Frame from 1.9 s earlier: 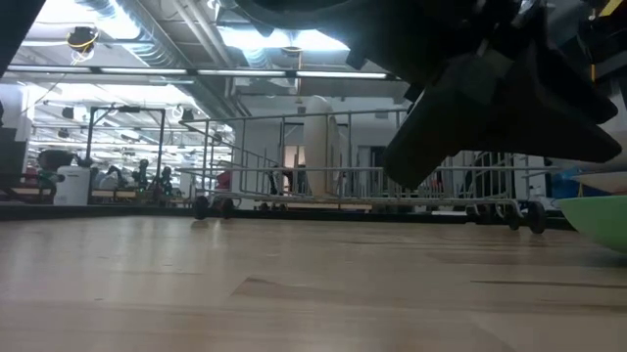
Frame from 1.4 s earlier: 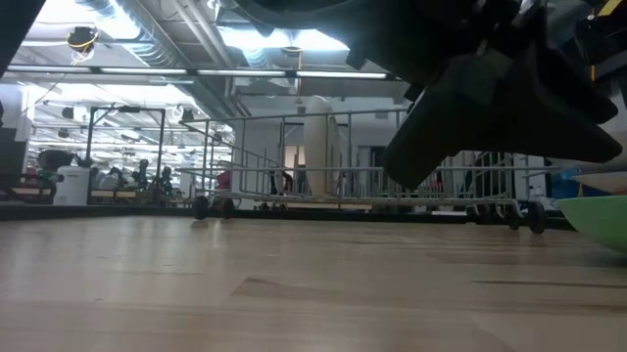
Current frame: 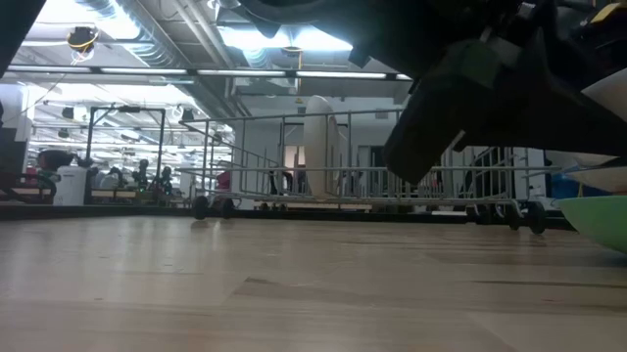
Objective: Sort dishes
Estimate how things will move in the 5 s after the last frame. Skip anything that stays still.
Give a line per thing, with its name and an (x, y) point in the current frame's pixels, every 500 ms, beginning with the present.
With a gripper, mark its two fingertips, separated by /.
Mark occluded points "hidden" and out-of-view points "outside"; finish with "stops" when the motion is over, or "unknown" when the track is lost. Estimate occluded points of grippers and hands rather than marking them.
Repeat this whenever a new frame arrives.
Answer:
white plate: (607, 156) (606, 146) (605, 141) (603, 132) (602, 113) (600, 85) (582, 37) (498, 12) (421, 41) (373, 89) (346, 118)
robot's left gripper: outside outside/(622, 149) outside outside outside outside outside outside (398, 11)/(398, 11) (348, 77)/(348, 77) (346, 103)/(346, 103)
robot's right gripper: outside outside outside outside outside (614, 26)/(605, 43) outside outside outside outside outside

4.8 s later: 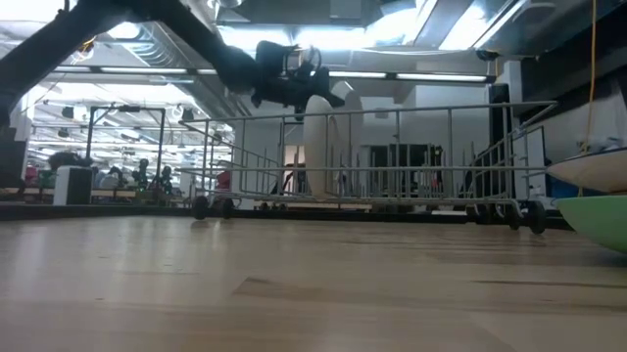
white plate: (344, 117) (350, 118) (352, 122) (352, 127) (347, 132) (342, 138) (333, 147) (328, 153) stops
robot's left gripper: (345, 100)/(345, 100) (349, 98)/(349, 98) (351, 103)/(351, 103) (349, 107)/(349, 107) (347, 109)/(347, 109) (344, 110)/(344, 110) (342, 118)/(343, 117) (339, 127)/(343, 124) (340, 119)/(345, 114) (342, 97)/(347, 92) (380, 37)/(381, 29)

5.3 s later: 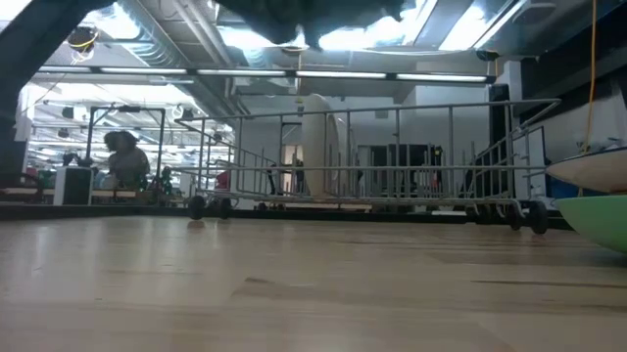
beige plate: (600, 171) (600, 171) (600, 171) (600, 171) (600, 171) (600, 171) (600, 171) (603, 173) (602, 171) (598, 160) (595, 145)
robot's right gripper: outside outside (619, 22)/(615, 41) outside outside outside outside outside outside outside outside

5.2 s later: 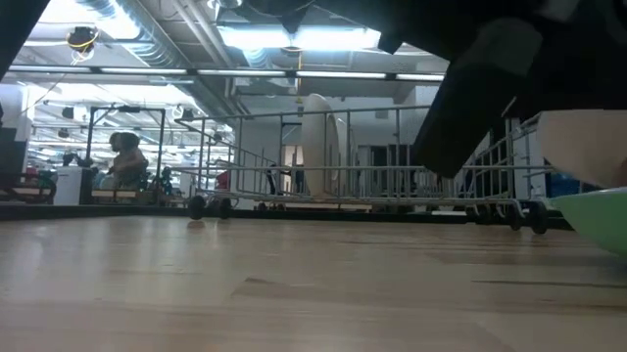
beige plate: (595, 139) (604, 126) (602, 94) (591, 54) (542, 12) (431, 10) (370, 45) (309, 80) (296, 102) (302, 128) (310, 140)
brown bowl: (623, 175) (620, 176) (619, 181) (618, 187) stops
robot's left gripper: outside outside outside outside outside outside outside (304, 50)/(304, 50) (296, 79)/(296, 78) (304, 109)/(304, 109) (309, 139)/(311, 138)

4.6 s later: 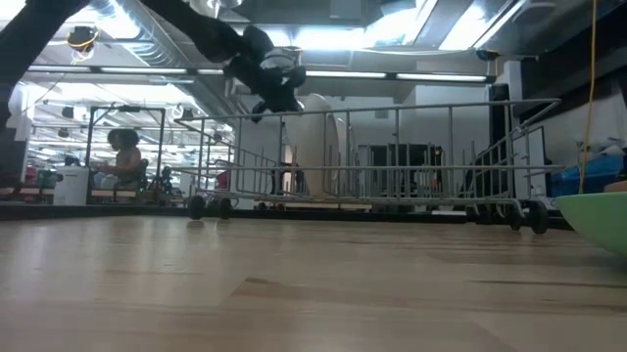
beige plate: (304, 133) (312, 142) (320, 151) (325, 157) stops
robot's left gripper: (304, 115)/(305, 115) (311, 141)/(313, 140) (313, 140)/(319, 136) (310, 113)/(319, 108) (340, 52)/(344, 42) outside outside outside outside outside outside

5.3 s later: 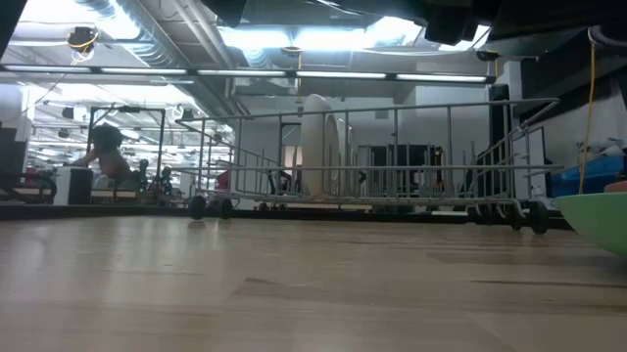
brown bowl: (618, 187) (618, 187) (618, 187) (618, 187) (618, 186) (617, 179) (616, 168) (610, 134) (596, 80) (599, 77) (597, 72)

